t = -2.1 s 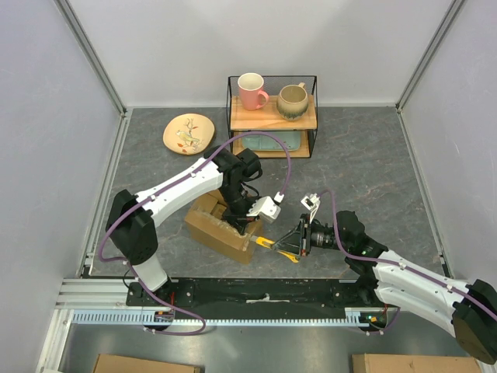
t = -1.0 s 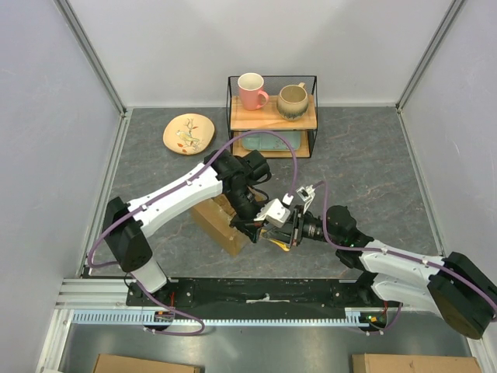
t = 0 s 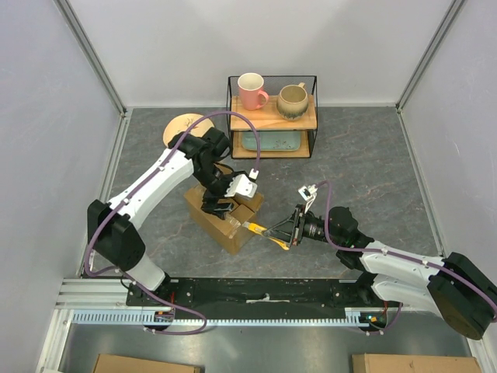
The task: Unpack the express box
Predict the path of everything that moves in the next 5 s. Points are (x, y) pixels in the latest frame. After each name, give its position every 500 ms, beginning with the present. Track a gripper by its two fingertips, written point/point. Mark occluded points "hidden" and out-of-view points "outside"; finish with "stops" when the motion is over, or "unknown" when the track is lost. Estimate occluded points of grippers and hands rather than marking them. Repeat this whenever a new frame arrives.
large cardboard express box: (224, 211) (224, 213) (223, 212) (222, 214) (222, 215) (217, 218) (204, 223) (180, 227) (168, 230) stops
yellow utility knife: (266, 235) (266, 237) (266, 237) (265, 238) (265, 239) (263, 240) (259, 243) (259, 236) (274, 228) (294, 218) (306, 213)
robot's left gripper: (234, 199)/(226, 219) (235, 215)/(226, 233) (235, 220)/(229, 231) (237, 224)/(233, 231) (236, 227)/(236, 227) (238, 231)/(238, 231) (236, 235)/(236, 235) (255, 240)/(255, 240) (246, 232)/(246, 232) (225, 204)/(223, 218) (208, 204)/(209, 221)
robot's right gripper: (265, 232)/(266, 232) (265, 234)/(265, 233) (265, 234)/(266, 234) (264, 234)/(265, 234) (264, 235)/(264, 234) (262, 236)/(262, 235) (259, 239)/(259, 239) (245, 227)/(246, 226) (267, 226)/(268, 226) (292, 212)/(304, 211) (259, 208)/(280, 198)

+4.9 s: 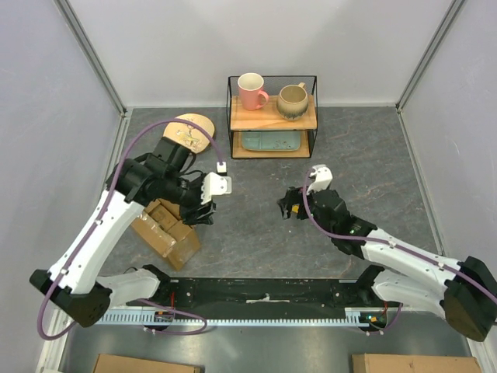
large cardboard express box: (167, 232) (167, 232) (167, 232) (176, 229) (198, 223) (224, 216) (229, 214) (222, 214) (219, 212) (219, 208) (226, 208)
robot's left gripper: (213, 205)/(213, 222) (186, 196)/(191, 210) (174, 191)/(182, 205) (165, 193)/(176, 207) (188, 190)/(198, 205) (208, 198)/(216, 213) (213, 196)/(224, 213) (203, 209)/(211, 224) (197, 213)/(206, 227) (194, 210)/(205, 224) (205, 204)/(214, 214)
robot's right gripper: (279, 201)/(301, 196) (214, 232)/(230, 216) (181, 224)/(195, 207) (184, 218)/(184, 218) (228, 212)/(228, 212) (242, 212)/(242, 212) (232, 215)/(232, 215) (234, 211)/(234, 211) (243, 205)/(243, 205) (243, 204)/(243, 204) (253, 214)/(253, 214)

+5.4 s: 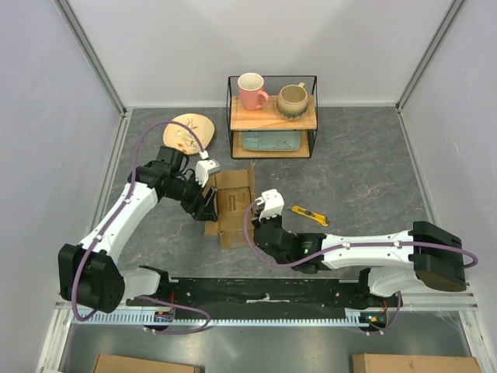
large cardboard express box: (232, 208) (237, 211) (241, 214) (236, 223) (232, 229) (233, 231) (239, 235) stops
small printed cardboard box: (234, 207) (237, 208) (240, 209) (237, 224) (235, 231) (235, 232) (239, 236) (239, 236) (241, 230) (273, 197) (326, 196)
robot's left gripper: (208, 207)/(218, 219) (210, 211)/(221, 225) (216, 214)/(221, 221) (217, 207)/(219, 212) (215, 216)/(216, 222) (206, 222)/(207, 226) (212, 223)/(212, 225) (212, 223)/(212, 225) (211, 224)/(211, 226) (211, 224)/(211, 225) (217, 215)/(217, 219)
robot's right gripper: (253, 218)/(253, 218) (253, 219)/(253, 219) (257, 223)/(263, 222) (275, 192)/(283, 189) (236, 223)/(246, 204) (231, 232)/(233, 214) (229, 224)/(229, 221) (229, 221)/(229, 221) (225, 212)/(225, 212) (269, 178)/(269, 178) (342, 178)/(342, 178)

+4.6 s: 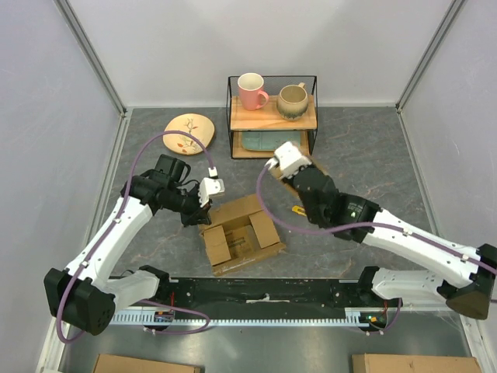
large cardboard express box: (241, 235) (241, 235) (240, 234) (238, 233) (235, 238) (236, 250) (236, 256) (237, 258) (238, 254) (238, 250) (236, 228)
small printed cardboard box: (299, 176) (337, 205) (343, 208) stops
robot's left gripper: (211, 221)/(212, 222) (218, 215)/(219, 222) (227, 223)/(227, 228) (230, 227)/(230, 227) (228, 218)/(228, 222) (195, 189)/(205, 209) (205, 196)/(207, 214) (209, 192)/(210, 211) (221, 206)/(218, 226) (222, 209)/(220, 225) (227, 211)/(227, 211)
robot's right gripper: (304, 163)/(304, 163) (349, 187)/(350, 186) (333, 167)/(341, 166) (272, 193)/(275, 189) (245, 254)/(247, 245) (241, 263)/(244, 255) (244, 265)/(247, 257) (243, 264)/(246, 255) (239, 262)/(242, 253) stops

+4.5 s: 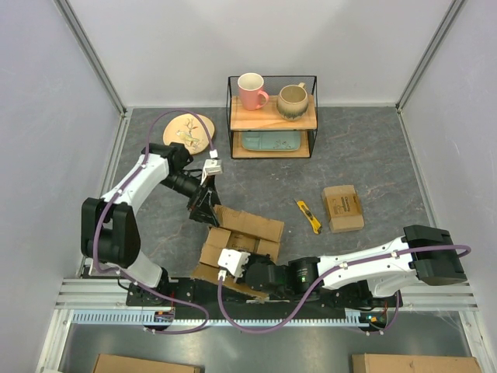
large cardboard express box: (238, 250) (236, 226) (234, 203) (232, 231) (236, 234) (235, 232) (233, 232) (229, 229) (228, 229) (229, 232) (234, 237)
robot's left gripper: (222, 208)/(220, 224) (227, 210)/(227, 210) (221, 192)/(221, 192) (217, 208)/(217, 208) (217, 212)/(217, 212) (217, 211)/(217, 211) (217, 211)/(217, 211) (215, 215)/(215, 215) (213, 223)/(213, 223) (217, 228)/(217, 228) (224, 218)/(224, 218)
robot's right gripper: (239, 259)/(241, 254) (239, 259)/(242, 252) (213, 236)/(217, 224) (229, 225)/(234, 215) (249, 224)/(253, 218) (270, 208)/(277, 205) (287, 205)/(295, 202) (276, 218)/(283, 214) (261, 225)/(270, 218) (240, 239)/(254, 226) (225, 224)/(243, 207)

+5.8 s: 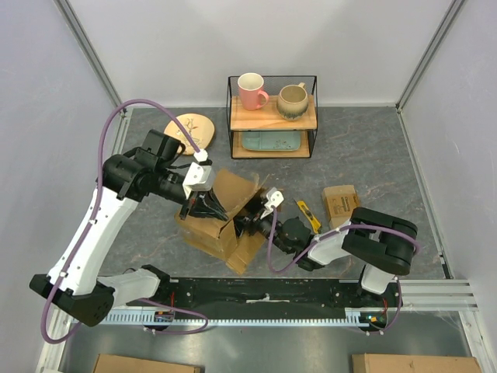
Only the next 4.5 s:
large cardboard express box: (222, 221) (220, 228) (217, 235) (247, 244) (239, 245) (235, 243) (233, 239) (227, 234) (228, 236) (233, 243)
robot's left gripper: (229, 218)/(229, 218) (231, 220)/(231, 220) (230, 222)/(230, 222) (224, 229)/(224, 229) (223, 226)/(223, 226) (228, 233)/(228, 233) (235, 229)/(232, 236) (202, 186)/(204, 193) (208, 206)/(208, 210) (210, 224)/(210, 224)
robot's right gripper: (225, 214)/(239, 201) (218, 220)/(230, 203) (223, 222)/(223, 222) (244, 224)/(244, 224) (236, 254)/(245, 235) (229, 251)/(241, 227) (236, 250)/(237, 235) (235, 252)/(235, 238) (228, 251)/(227, 237) (224, 248)/(222, 234)

